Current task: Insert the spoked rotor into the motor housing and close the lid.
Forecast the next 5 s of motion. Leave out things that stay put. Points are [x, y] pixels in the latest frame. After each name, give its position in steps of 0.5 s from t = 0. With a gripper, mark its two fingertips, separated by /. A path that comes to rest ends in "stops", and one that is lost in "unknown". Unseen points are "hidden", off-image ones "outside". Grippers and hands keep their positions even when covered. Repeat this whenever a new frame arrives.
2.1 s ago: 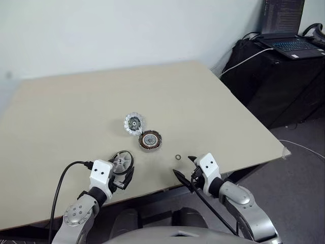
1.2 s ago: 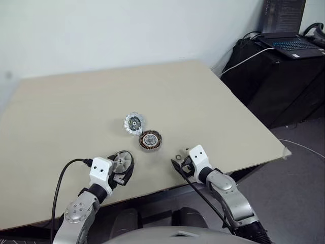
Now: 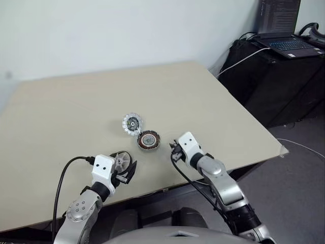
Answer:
right gripper: [170, 144]/[174, 141] [152, 141]/[155, 138] [147, 140]/[150, 138] [144, 140]/[147, 137] [142, 138]/[145, 134] [144, 140]/[147, 137] [143, 140]/[146, 137] [143, 140]/[145, 137] [143, 141]/[145, 138] [142, 140]/[144, 137] [144, 140]/[147, 137]

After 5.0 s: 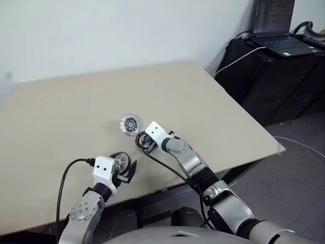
spoked rotor: [119, 164] [119, 165] [121, 164] [124, 164] [125, 163] [123, 155] [145, 139] [147, 136] [149, 138] stops
left gripper: [116, 154]/[137, 160] [100, 157]/[120, 156] [107, 169]/[125, 166] [116, 167]/[126, 160] [123, 165]/[127, 161] [120, 158]/[123, 154] [139, 142]/[141, 137] [142, 138]/[143, 133] [144, 139]/[145, 135] [144, 139]/[147, 134] [145, 140]/[150, 133]
right gripper: [144, 140]/[147, 137] [162, 146]/[165, 144] [165, 148]/[167, 146] [167, 157]/[168, 155] [166, 161]/[168, 159] stops

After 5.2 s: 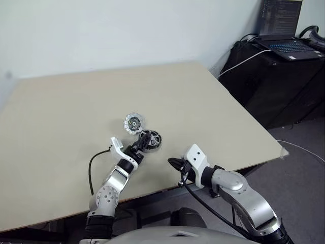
spoked rotor: [150, 140] [150, 140] [149, 141] [149, 141] [148, 142] [148, 142] [148, 142] [148, 142] [148, 142] [155, 145] [168, 152]
motor housing with copper coils: [150, 141] [150, 142] [149, 142] [149, 143] [148, 143] [148, 143] [148, 143] [148, 143] [148, 143] [154, 146] [167, 153]
round silver motor lid: [134, 124] [135, 123] [136, 123] [138, 122] [137, 123] [137, 123] [137, 123] [137, 123] [137, 122] [147, 123] [164, 128]
left gripper: [145, 140]/[151, 133] [139, 144]/[144, 139] [132, 147]/[135, 144] [124, 150]/[126, 149] [132, 152]/[134, 151] [136, 153]/[138, 152] [139, 153]/[142, 152] stops
right gripper: [168, 161]/[169, 159] [166, 156]/[167, 154] [163, 151]/[165, 149] [160, 145]/[162, 143] [156, 147]/[158, 140] [155, 153]/[157, 139] [155, 157]/[156, 137] [153, 155]/[155, 137] [151, 154]/[153, 136] [155, 154]/[158, 137] [167, 162]/[170, 144]

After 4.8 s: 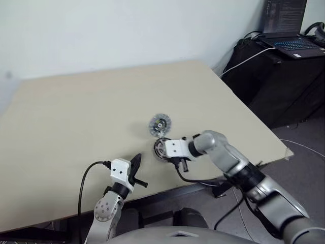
spoked rotor: [165, 149] [164, 149] [157, 146] [151, 149] [151, 150] [152, 150] [153, 149] [154, 147] [158, 147] [157, 155] [151, 158]
motor housing with copper coils: [165, 150] [163, 150] [157, 148] [151, 150] [151, 151] [152, 151] [153, 151] [154, 149] [157, 148] [155, 157] [149, 160]
round silver motor lid: [160, 125] [166, 128] [167, 127] [159, 127] [161, 128] [161, 128] [162, 128] [166, 130] [175, 135] [176, 147] [174, 151]
left gripper: [139, 154]/[141, 154] [134, 157]/[136, 156] [128, 160]/[130, 160] [128, 161]/[130, 161] [129, 162]/[131, 162] [131, 161]/[133, 161] [133, 159]/[135, 159] stops
right gripper: [165, 158]/[168, 141] [160, 159]/[162, 142] [148, 156]/[149, 139] [140, 159]/[142, 140] [153, 158]/[153, 140] [158, 158]/[157, 142] [163, 159]/[161, 144] [165, 157]/[163, 145] [166, 157]/[165, 146] [164, 166]/[163, 151] [153, 167]/[152, 149]

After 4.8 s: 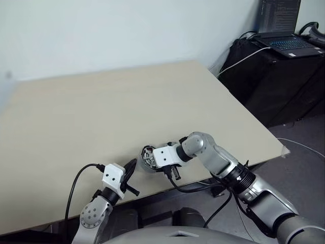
spoked rotor: [152, 158] [149, 159] [146, 161] [146, 161] [146, 161] [146, 161] [146, 161] hidden hidden hidden hidden
round silver motor lid: [175, 151] [172, 150] [169, 149] [169, 149] [169, 149] [167, 149] [154, 152] [146, 160] stops
left gripper: [135, 159]/[137, 159] [135, 159]/[137, 159] [135, 160]/[137, 160] [134, 163]/[136, 163] [134, 164]/[136, 164] [136, 158]/[138, 158] [135, 159]/[137, 159] [133, 165]/[135, 166] [134, 165]/[136, 165] [133, 168]/[135, 168] [132, 169]/[134, 169]
right gripper: [156, 170]/[157, 151] [149, 164]/[144, 146] [141, 158]/[131, 141] [176, 151]/[176, 141] [186, 153]/[185, 147] [176, 150]/[177, 146] [156, 148]/[158, 146] [144, 156]/[147, 153] [145, 154]/[148, 148] [142, 167]/[147, 150] [140, 169]/[145, 151]

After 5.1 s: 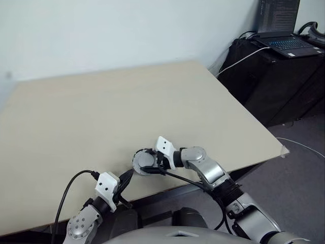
left gripper: [132, 169]/[134, 169] [134, 166]/[136, 167] [135, 166]/[137, 167] [135, 165]/[137, 165] [128, 166]/[130, 167] [126, 167]/[128, 168] [126, 168]/[128, 168] [126, 168]/[128, 169] [128, 162]/[131, 162] [138, 145]/[140, 146] [138, 151]/[140, 152]

